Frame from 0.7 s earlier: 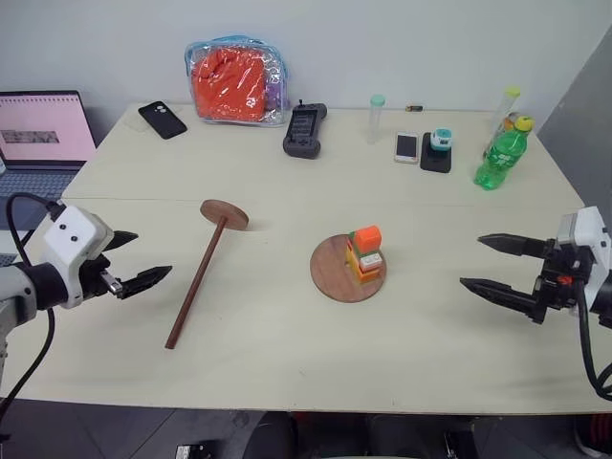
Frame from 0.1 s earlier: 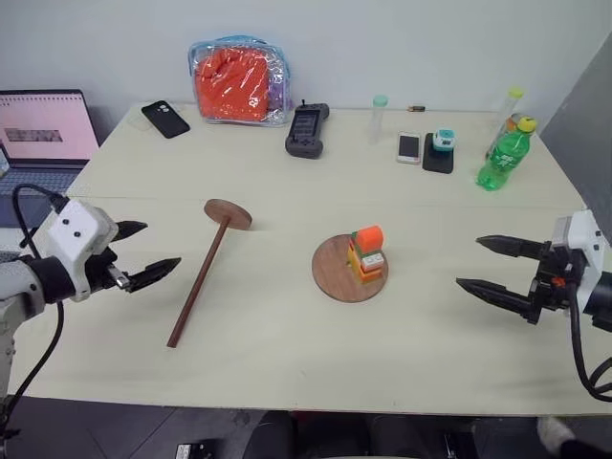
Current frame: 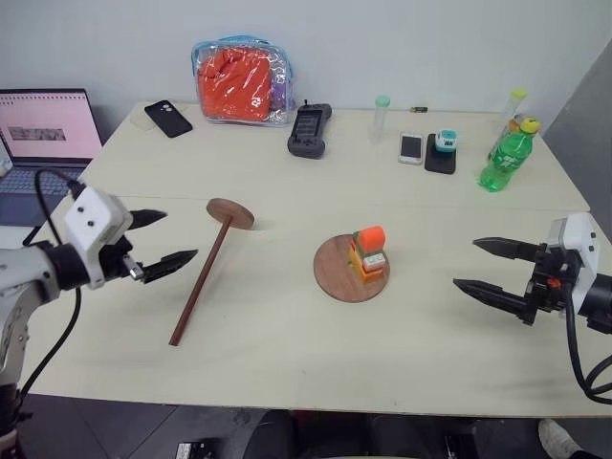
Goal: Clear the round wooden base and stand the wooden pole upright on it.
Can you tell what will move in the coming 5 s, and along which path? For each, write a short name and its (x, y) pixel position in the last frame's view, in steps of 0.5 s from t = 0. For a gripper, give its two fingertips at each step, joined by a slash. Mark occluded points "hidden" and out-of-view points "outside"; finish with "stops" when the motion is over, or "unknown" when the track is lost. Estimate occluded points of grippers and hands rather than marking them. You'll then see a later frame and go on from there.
colorful toy block stack: (366, 254) (366, 254) (366, 254) (383, 251) (471, 243) (542, 238) (544, 246) (547, 247) stops
left gripper: (167, 214)/(198, 251) (242, 228)/(255, 273) (287, 237)/(289, 287) (298, 236)/(300, 286) (342, 227)/(348, 277) (381, 220)/(390, 270) (400, 224)/(410, 273) (311, 210)/(332, 250) (223, 196)/(253, 226) (209, 213)/(240, 235) (216, 221)/(243, 243)
right gripper: (472, 242)/(452, 280) (423, 244)/(395, 272) (387, 245)/(356, 265) (394, 242)/(367, 256) (478, 235)/(454, 248) (545, 231)/(524, 241) (554, 233)/(521, 236) (490, 226)/(465, 251) (426, 219)/(409, 265) (378, 234)/(370, 287) (365, 239)/(361, 293)

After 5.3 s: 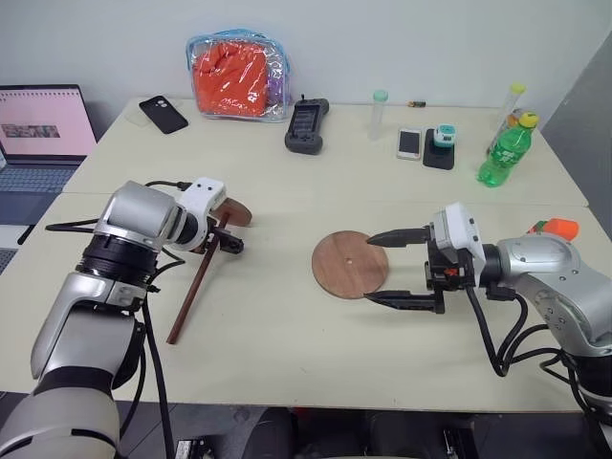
wooden pole with round top: (208, 258) (208, 258) (209, 254) (308, 119) (356, 141) (368, 171) (369, 176) (369, 179) (362, 179) (365, 185) (367, 189)
left gripper: (218, 227)/(243, 248) (219, 233)/(234, 244) (219, 236)/(229, 244) (324, 104)/(327, 110) (371, 134)/(378, 141) (384, 164)/(390, 172) (384, 169)/(390, 177) (383, 172)/(389, 179) (377, 172)/(382, 179) (379, 178)/(385, 186) (380, 185)/(386, 191)
right gripper: (365, 241)/(363, 295) (366, 245)/(364, 300) (370, 245)/(368, 299) (409, 234)/(396, 287) (426, 251)/(398, 292) (419, 260)/(391, 303) (420, 262)/(393, 305) stops

